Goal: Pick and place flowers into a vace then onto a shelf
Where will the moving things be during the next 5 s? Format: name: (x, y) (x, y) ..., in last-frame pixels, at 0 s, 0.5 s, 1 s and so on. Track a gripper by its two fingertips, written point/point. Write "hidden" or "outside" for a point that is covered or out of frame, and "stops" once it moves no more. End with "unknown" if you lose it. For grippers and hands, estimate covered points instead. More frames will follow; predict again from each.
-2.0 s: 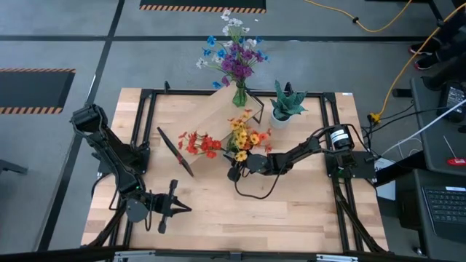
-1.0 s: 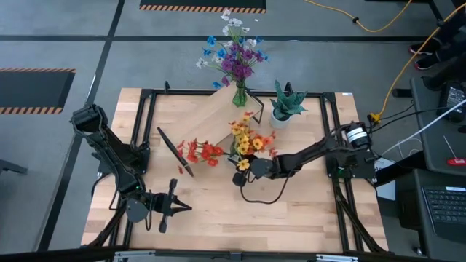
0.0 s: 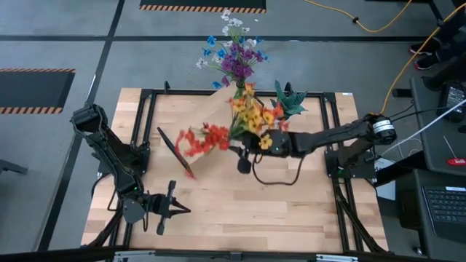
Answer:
clear glass vase: (241, 146) (225, 138) (207, 132) (205, 132) (202, 133) (202, 134) (201, 135) (201, 135) (201, 134) (200, 132) (201, 130)
red, orange and yellow flowers: (233, 129) (217, 119) (199, 114) (197, 115) (196, 116) (195, 118) (195, 120) (194, 120) (193, 117) (193, 113) (193, 109)
robot's right gripper: (224, 147)/(226, 140) (212, 136)/(214, 130) (200, 130)/(201, 125) (196, 130)/(198, 125) (195, 132)/(196, 126) (195, 133)/(196, 126) (195, 134)/(197, 126) (195, 136)/(196, 128) (195, 134)/(197, 127) (195, 134)/(198, 123) (196, 136)/(199, 121)

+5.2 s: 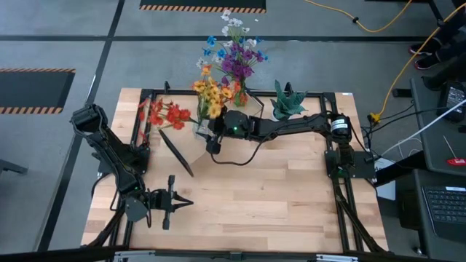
robot's left gripper: (194, 204)/(194, 204) (193, 205)/(193, 205) (193, 205)/(193, 205) (193, 207)/(193, 207) (187, 207)/(187, 207) (177, 198)/(177, 198) (180, 187)/(180, 187) (169, 176)/(169, 176) (169, 173)/(169, 173) (175, 167)/(175, 167) (179, 163)/(179, 163)
robot's right gripper: (197, 132)/(201, 118) (197, 132)/(201, 117) (198, 131)/(202, 117) (205, 131)/(209, 117) (212, 139)/(214, 132) (226, 152)/(226, 152) (240, 154)/(240, 154) (249, 154)/(249, 154) (259, 151)/(259, 151) (258, 148)/(258, 148) (258, 144)/(258, 144)

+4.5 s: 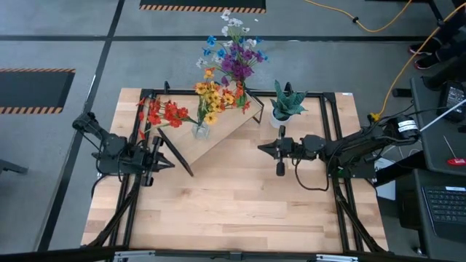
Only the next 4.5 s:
robot's left gripper: (175, 167)/(175, 167) (179, 163)/(179, 163) (182, 150)/(182, 150) (182, 142)/(182, 142) stops
robot's right gripper: (258, 148)/(258, 148) (258, 144)/(258, 144) (259, 144)/(259, 143) (266, 139)/(266, 139) (284, 139)/(284, 139) (286, 140)/(287, 140) (286, 141)/(286, 140) (284, 149)/(284, 148) (291, 151)/(291, 150) (292, 150)/(292, 149)

